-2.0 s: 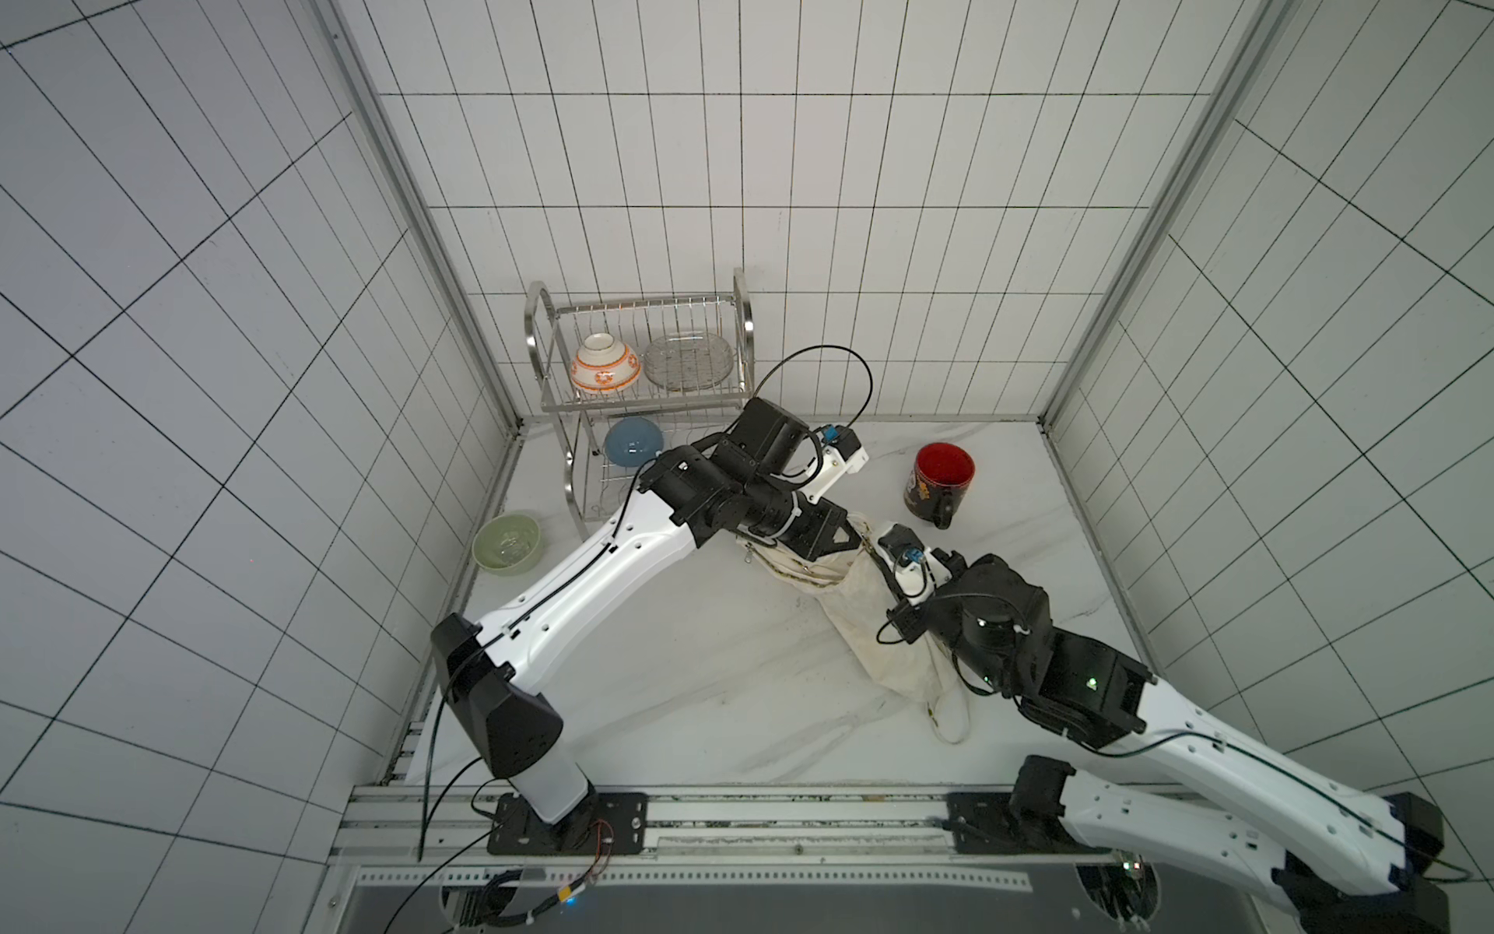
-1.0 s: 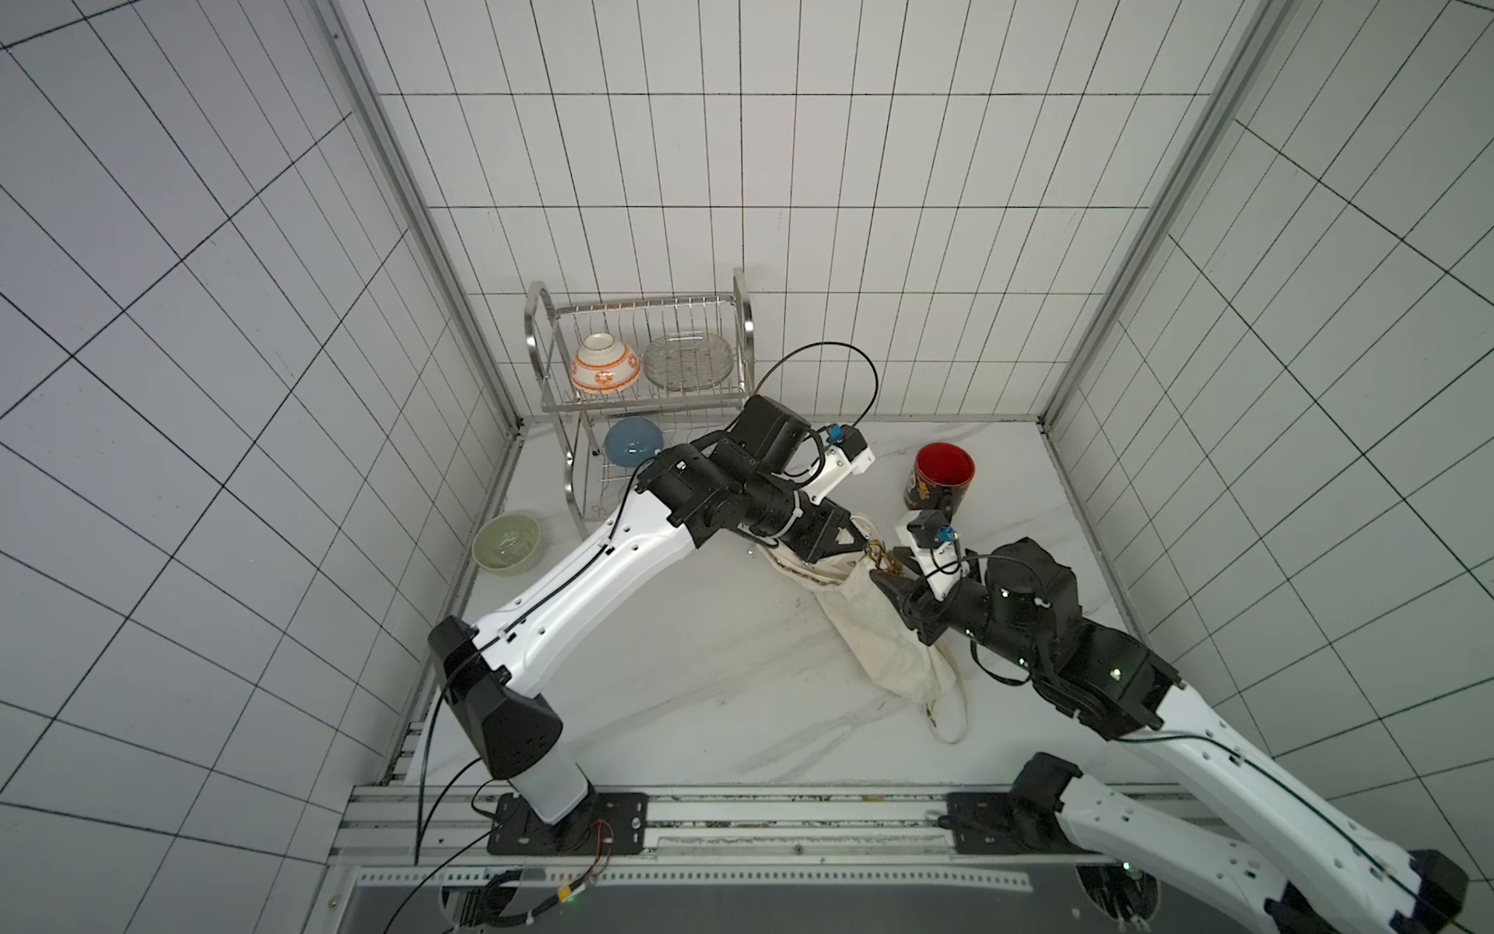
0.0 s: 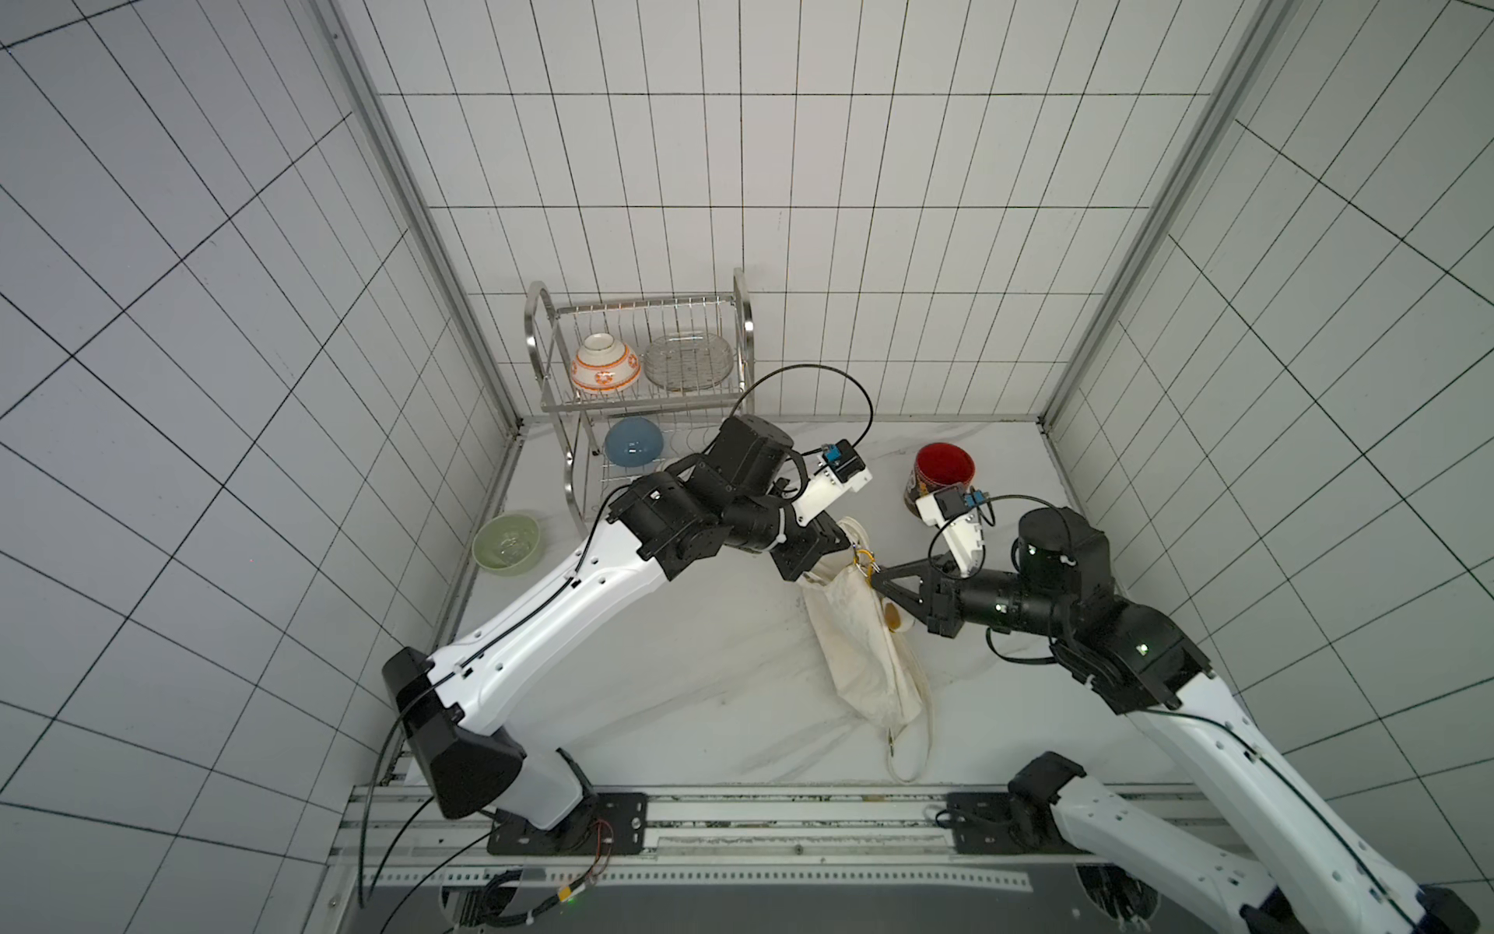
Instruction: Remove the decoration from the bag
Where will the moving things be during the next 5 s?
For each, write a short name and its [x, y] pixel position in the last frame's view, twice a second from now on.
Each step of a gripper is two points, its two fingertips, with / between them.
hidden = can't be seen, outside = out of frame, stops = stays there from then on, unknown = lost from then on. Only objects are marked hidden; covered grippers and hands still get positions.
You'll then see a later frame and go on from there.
cream cloth bag: [859, 637] [871, 630] [875, 621] [871, 611] stops
brown plush charm: [889, 605] [901, 600] [910, 593] [913, 581] [913, 568] stops
robot's left gripper: [846, 540]/[847, 542] [858, 564]/[859, 565] [861, 551]/[862, 552] [875, 541]/[876, 542] [878, 536]/[879, 536] [878, 534]/[880, 535] [878, 535]/[880, 535] [878, 535]/[880, 536] [877, 535]/[878, 536] [875, 537]/[877, 537] [876, 548]/[877, 549]
robot's right gripper: [873, 580]/[875, 578] [886, 564]/[891, 563] [899, 574]/[913, 565] [910, 572]/[932, 551] [888, 552]/[907, 535] [893, 549]/[916, 528] [886, 551]/[904, 531] [882, 548]/[899, 530] [888, 544]/[897, 535] stops

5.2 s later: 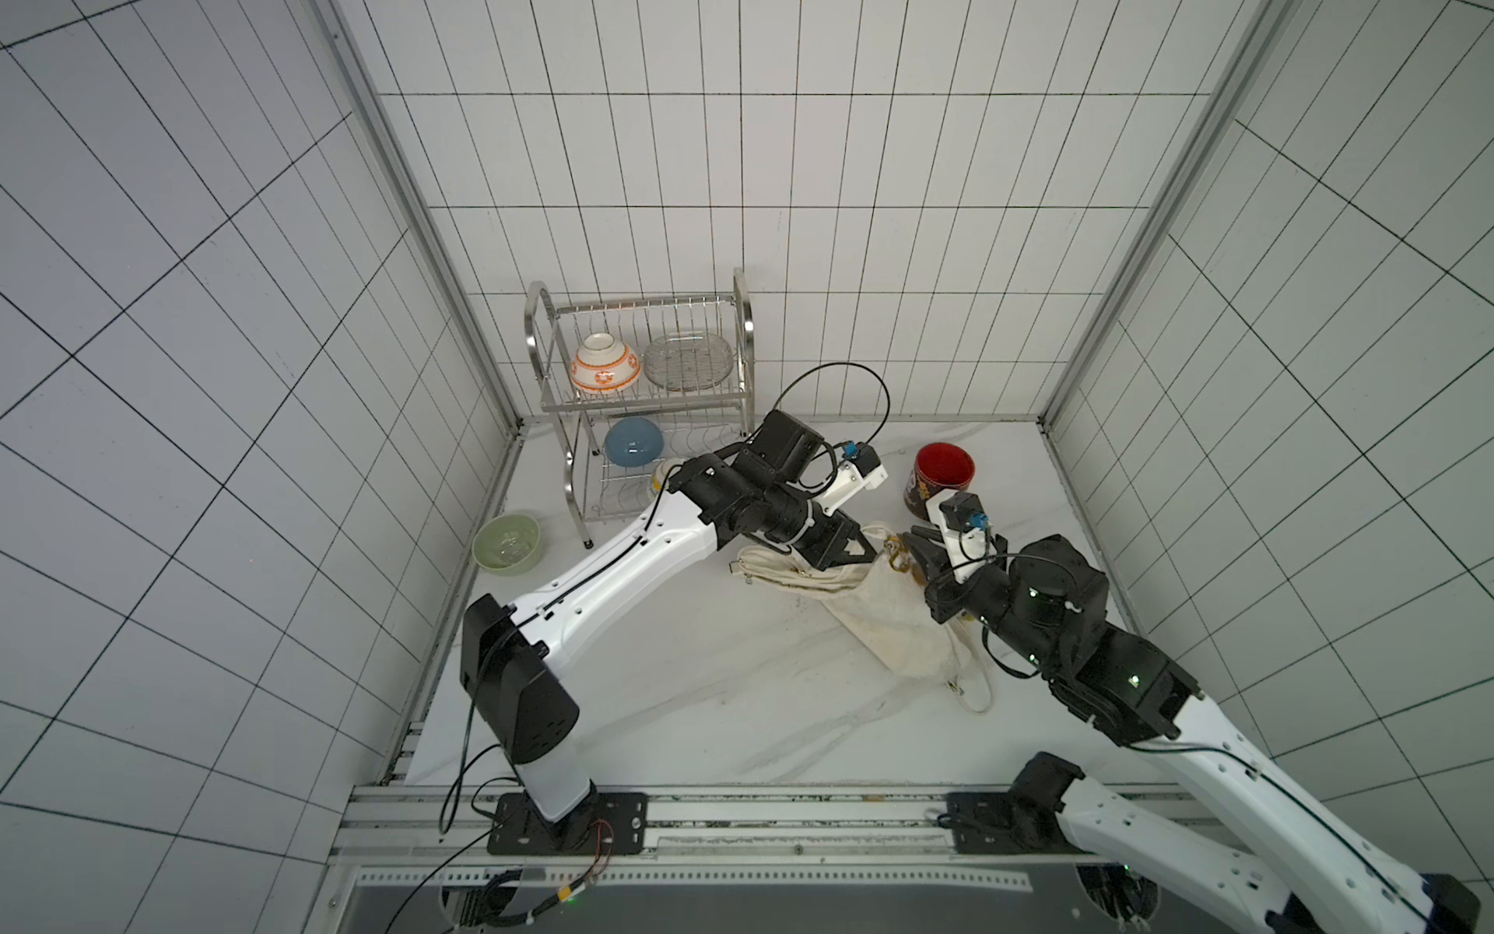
robot's right gripper: [904, 536]/[911, 531] [900, 536]/[911, 530] [885, 575]/[909, 557] [887, 547]/[911, 533] [894, 544]/[905, 537] [892, 548]/[904, 540] [886, 569]/[896, 561] [889, 556]/[906, 543] [883, 555]/[910, 537] [897, 538]/[912, 531] [903, 552]/[917, 542]

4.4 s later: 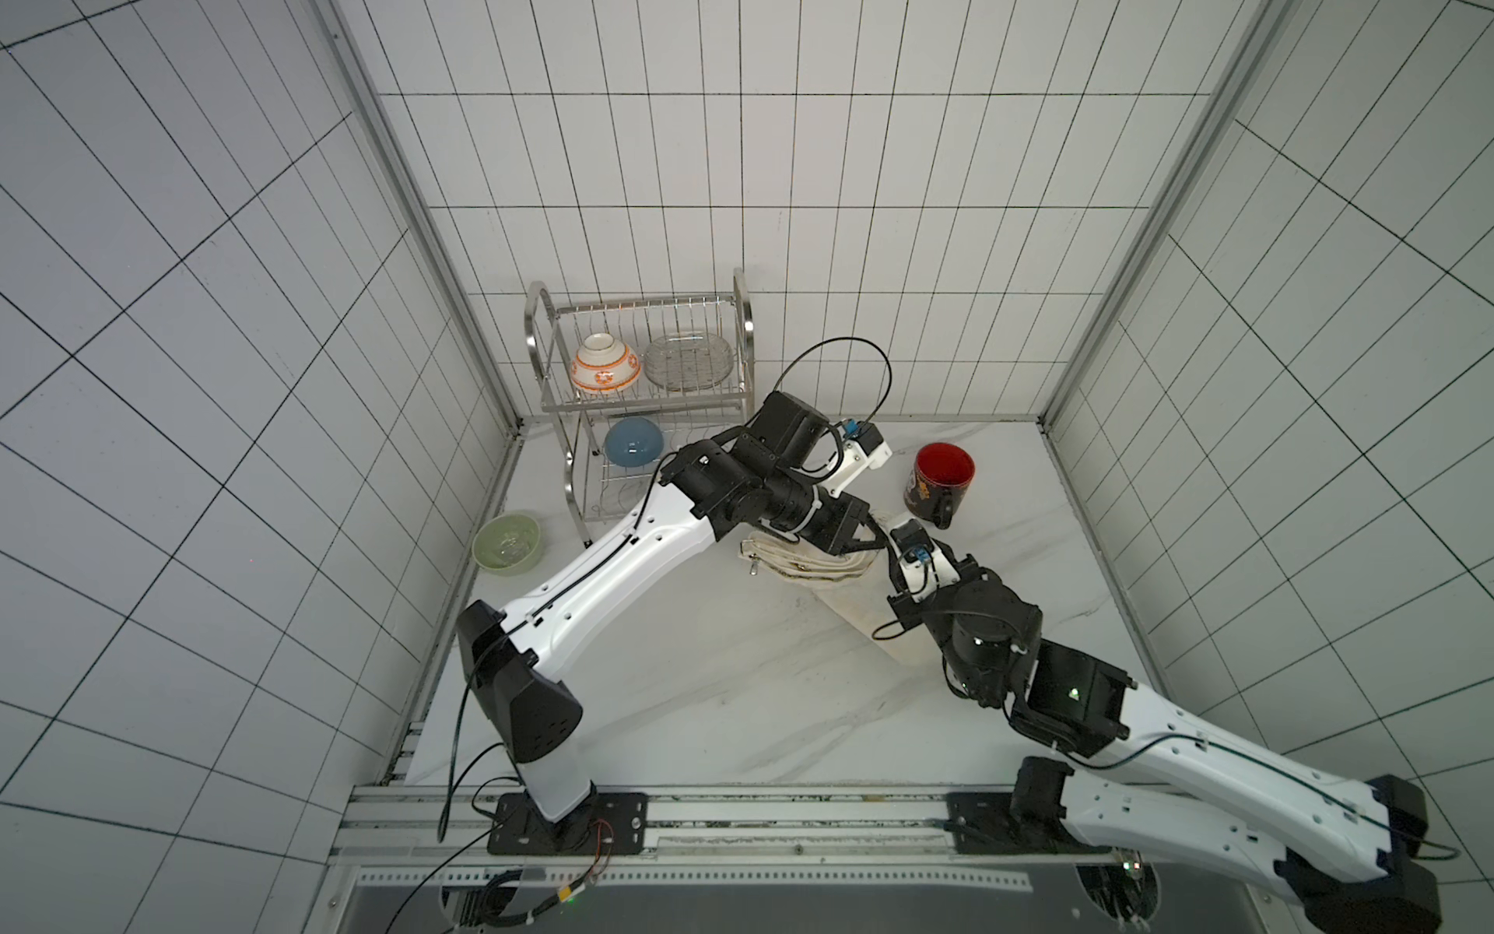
cream cloth bag: [873, 593] [873, 606] [873, 620] [874, 631] [875, 636] [876, 639] [878, 637] [880, 635] stops
brown plush charm: [913, 567] [919, 578] [924, 589] [929, 600] [927, 608] [929, 611] [931, 610] [933, 608] [936, 606] stops
robot's left gripper: [883, 543]/[884, 544] [882, 543]/[883, 544] [867, 544]/[876, 559] [880, 569]/[886, 604] [887, 564]/[890, 601] [892, 596]/[892, 598] [891, 591]/[891, 593] [899, 585]/[900, 587] [907, 580]/[908, 582] stops
robot's right gripper: [890, 539]/[910, 529] [902, 550]/[916, 542] [908, 577]/[919, 567] [902, 593]/[912, 582] [896, 606]/[903, 595] [895, 610]/[903, 599] [898, 610]/[906, 600] [896, 608]/[907, 593] [911, 601]/[925, 585] [920, 593]/[934, 579] [921, 589]/[927, 583]

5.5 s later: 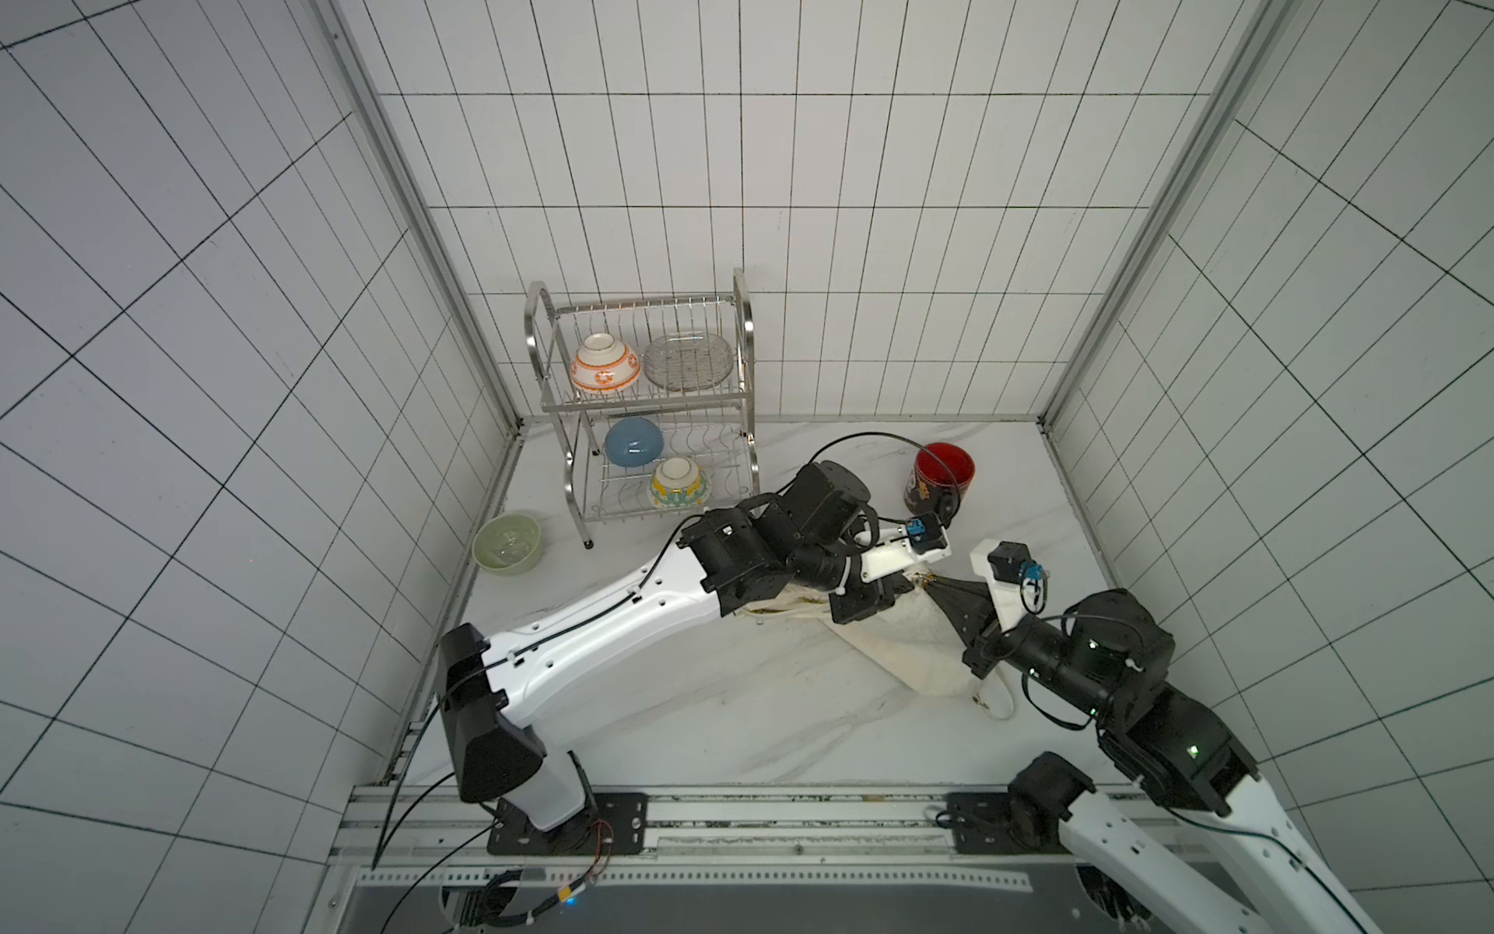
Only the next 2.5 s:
cream cloth bag: [889, 626] [881, 629] [867, 616] [851, 607] [832, 610] [818, 612]
brown plush charm: [950, 598] [953, 601] [932, 587] [945, 629] [975, 645] [987, 651]
robot's left gripper: [908, 585]/[909, 587] [905, 608]/[906, 610] [864, 546]/[865, 547] [861, 547]/[861, 549] [741, 604]/[757, 615] [602, 550]/[657, 540]
robot's right gripper: [928, 584]/[931, 581] [928, 575]/[931, 573] [927, 608]/[939, 598] [907, 608]/[935, 592] [953, 576]/[993, 576] [1004, 557]/[1062, 581]

